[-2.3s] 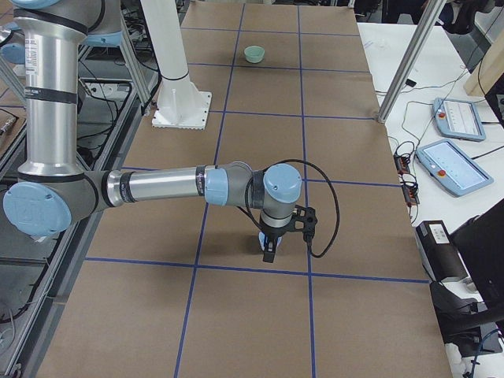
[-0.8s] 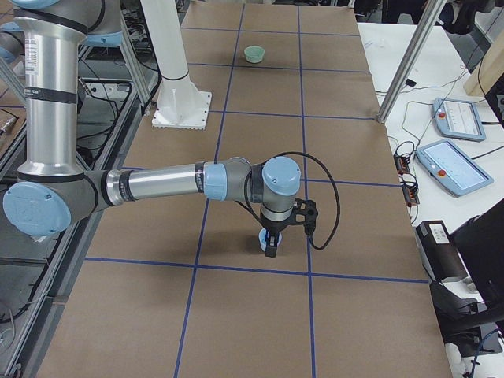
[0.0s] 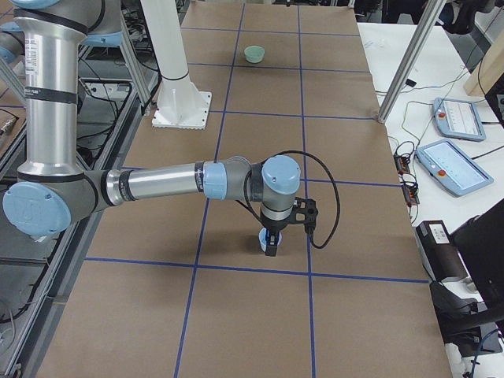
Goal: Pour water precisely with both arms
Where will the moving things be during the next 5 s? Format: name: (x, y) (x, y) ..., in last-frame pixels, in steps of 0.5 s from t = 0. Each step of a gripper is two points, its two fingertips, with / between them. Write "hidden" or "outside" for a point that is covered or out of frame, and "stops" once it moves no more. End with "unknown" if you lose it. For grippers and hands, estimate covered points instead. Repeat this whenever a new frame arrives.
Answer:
pale green bowl: (254, 54) (254, 54) (254, 54) (254, 54) (254, 54) (254, 54) (253, 53) (255, 52) (266, 53) (273, 77) (277, 90)
robot's left gripper: (284, 4)/(286, 8) (278, 22)/(280, 27) (265, 35)/(264, 40) (257, 41)/(256, 46) (255, 44)/(254, 48) (253, 48)/(252, 51) (252, 51)/(252, 51) (253, 46)/(253, 46) (264, 47)/(264, 47) (270, 75)/(270, 75) (276, 96)/(277, 96)

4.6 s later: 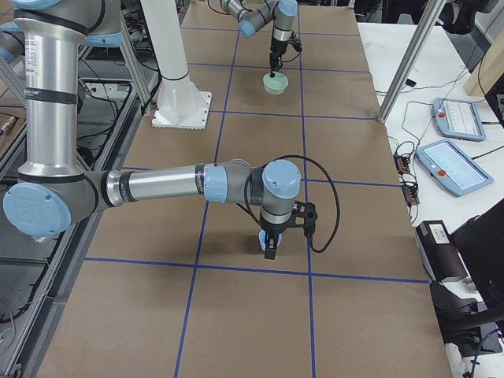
pale green bowl: (275, 83) (277, 91) (280, 99) (282, 107) stops
robot's left gripper: (272, 82)/(272, 82) (277, 97)/(277, 97) (277, 99)/(277, 100) (277, 101)/(277, 101) (278, 103)/(278, 103) (281, 92)/(285, 99) (284, 78)/(290, 85) (284, 68)/(290, 73) (281, 61)/(287, 67) stops
robot's right gripper: (271, 227)/(269, 254) (271, 228)/(269, 255) (271, 229)/(269, 256) (271, 229)/(269, 256) (272, 229)/(269, 256) (275, 225)/(274, 252) (293, 209)/(294, 235) (275, 229)/(276, 255) (255, 233)/(253, 258) (253, 217)/(249, 241) (255, 212)/(250, 234)

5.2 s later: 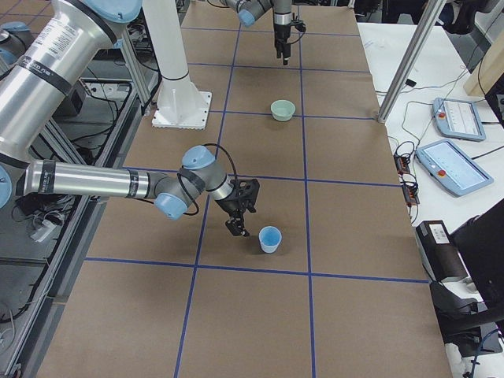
robot's right gripper: (254, 213)/(248, 235) (252, 216)/(245, 236) (254, 222)/(247, 241) (258, 227)/(251, 247) (261, 233)/(254, 252) (264, 233)/(257, 252) (265, 231)/(259, 251) (266, 231)/(261, 250) (266, 232)/(261, 251) (268, 232)/(263, 251) (271, 234)/(266, 254)

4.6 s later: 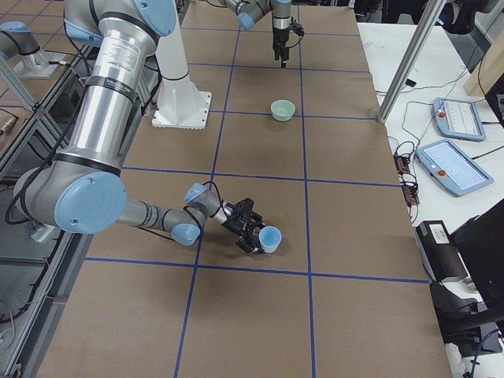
light blue cup: (269, 239) (269, 239) (270, 239) (272, 239) (278, 233) (296, 203) (307, 170) (300, 132) (288, 108) (277, 103) (273, 104)
robot's left gripper: (276, 62)/(282, 69) (276, 62)/(282, 69) (276, 62)/(282, 69) (276, 62)/(282, 69) (276, 62)/(282, 69) (276, 62)/(281, 69) (275, 59)/(280, 65) (281, 41)/(281, 48) (285, 29)/(284, 37) stops
robot's right gripper: (269, 233)/(264, 252) (272, 234)/(266, 253) (275, 232)/(270, 251) (276, 236)/(272, 255) (285, 237)/(283, 252) (296, 215)/(301, 230) (308, 169)/(318, 181) (301, 129)/(312, 140) (281, 103)/(291, 111) (274, 98)/(283, 106) (269, 101)/(278, 108)

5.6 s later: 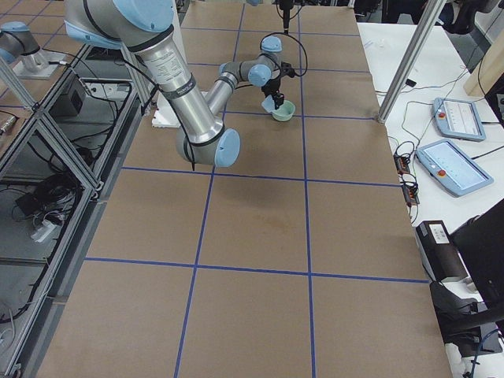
light blue cup: (271, 103) (271, 103) (271, 104) (271, 103) (272, 102) (272, 98) (273, 95) (278, 97) (285, 113) (292, 130) (286, 151)
robot's right gripper: (268, 102)/(276, 109) (267, 105)/(275, 112) (266, 106)/(274, 114) (269, 103)/(277, 109) (268, 103)/(276, 110) (267, 100)/(275, 107) (270, 96)/(278, 103) (277, 90)/(285, 99) (289, 101)/(295, 111) (298, 130)/(296, 141) (288, 163)/(281, 174)

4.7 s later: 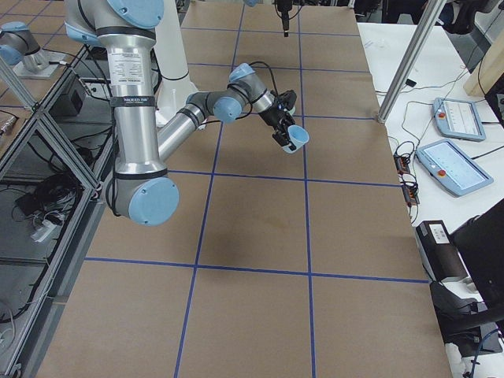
light blue cup: (295, 139) (278, 163) (260, 187) (255, 193) stops
robot's left gripper: (283, 32)/(284, 39) (280, 39)/(282, 46) (278, 43)/(280, 50) (277, 46)/(279, 53) (277, 46)/(279, 54) (277, 46)/(279, 54) (275, 51)/(276, 58) (273, 72)/(275, 79) (280, 90)/(283, 98) (280, 97)/(283, 104) (279, 104)/(280, 107)
robot's right gripper: (296, 148)/(292, 159) (278, 174)/(271, 185) (265, 188)/(259, 199) (262, 192)/(256, 203) (261, 189)/(253, 203) (259, 181)/(251, 196) (262, 170)/(254, 185) (281, 156)/(276, 170) (296, 167)/(298, 184) (300, 179)/(303, 200) (298, 182)/(301, 205)

